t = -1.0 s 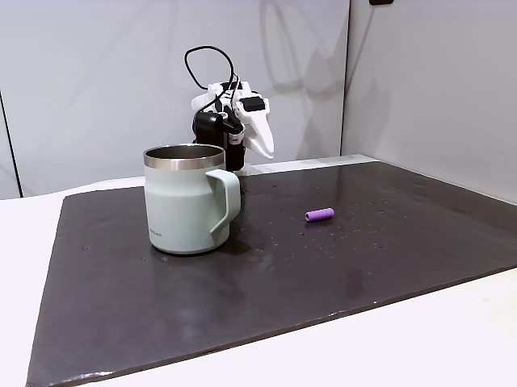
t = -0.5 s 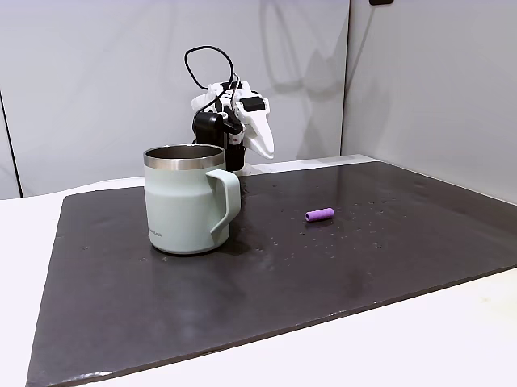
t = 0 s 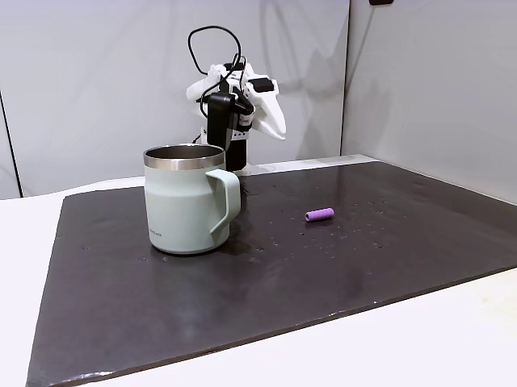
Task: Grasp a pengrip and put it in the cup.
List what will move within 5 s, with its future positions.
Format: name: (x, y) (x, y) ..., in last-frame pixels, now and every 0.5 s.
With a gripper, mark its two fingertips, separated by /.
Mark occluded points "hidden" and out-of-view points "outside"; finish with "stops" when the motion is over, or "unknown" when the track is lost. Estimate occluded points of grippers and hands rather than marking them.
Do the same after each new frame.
purple pen grip: (320, 214) (320, 214) (320, 214) (320, 214) (320, 214) (320, 214) (318, 214) (315, 212) (317, 196) (316, 111) (281, 94)
white robot gripper: (284, 133)/(284, 139) (304, 117)/(296, 125) (324, 101)/(309, 110) (319, 141)/(304, 141) (326, 174)/(311, 169) (327, 203)/(312, 192) (324, 214)/(312, 203) (317, 215)/(311, 208) (318, 200)/(313, 194) (317, 113)/(311, 110) (281, 96)/(277, 95)

